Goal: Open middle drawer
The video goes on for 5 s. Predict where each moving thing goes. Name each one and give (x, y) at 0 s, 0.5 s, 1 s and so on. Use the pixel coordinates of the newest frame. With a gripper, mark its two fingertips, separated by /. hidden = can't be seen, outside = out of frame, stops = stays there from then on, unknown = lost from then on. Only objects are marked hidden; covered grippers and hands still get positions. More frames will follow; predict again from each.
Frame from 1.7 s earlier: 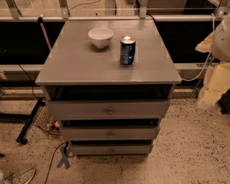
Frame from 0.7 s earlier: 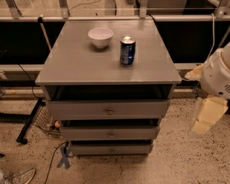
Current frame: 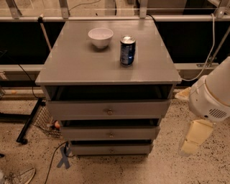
robot gripper: (176, 96)/(183, 154) (169, 100)/(175, 155) (157, 107)/(161, 156) (157, 108)/(161, 156) (152, 115)/(153, 159) (146, 121)/(145, 161) (143, 123)/(141, 160) (141, 124)/(138, 160) (139, 126)/(135, 159) (138, 125)/(133, 157) (137, 124)/(130, 154)

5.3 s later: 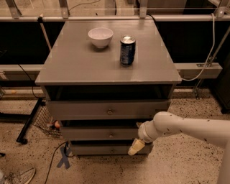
gray wooden drawer with knob: (110, 131) (110, 131) (110, 131) (110, 131) (110, 131) (110, 131) (110, 132) (110, 132) (110, 133) (109, 135) (109, 137)
robot gripper: (137, 124)/(130, 154) (136, 122)/(129, 152) (136, 121)/(129, 149) (136, 119)/(128, 146) (134, 120)/(128, 143) (133, 122)/(128, 139) (132, 124)/(129, 134) (132, 124)/(129, 135) (131, 125)/(129, 135) (132, 129)/(129, 140) (132, 132)/(129, 143)

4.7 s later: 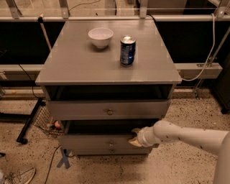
gray wooden drawer with knob: (109, 136) (109, 137) (109, 138) (109, 139) (109, 140) (109, 141) (108, 143) (108, 145) (108, 146) (108, 148) (108, 148)
robot gripper: (132, 130)/(129, 141) (132, 133)/(129, 144) (132, 136)/(129, 146) (132, 138)/(129, 149) (132, 140)/(129, 151) (132, 142)/(129, 153) (132, 146)/(129, 158) (132, 150)/(129, 162) (132, 152)/(129, 164) (133, 154)/(129, 167) (133, 155)/(129, 168)

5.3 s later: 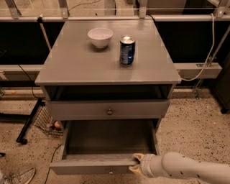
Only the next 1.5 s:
robot gripper: (133, 155)/(129, 168) (136, 150)/(128, 180) (138, 147)/(127, 183) (151, 142)/(138, 179)

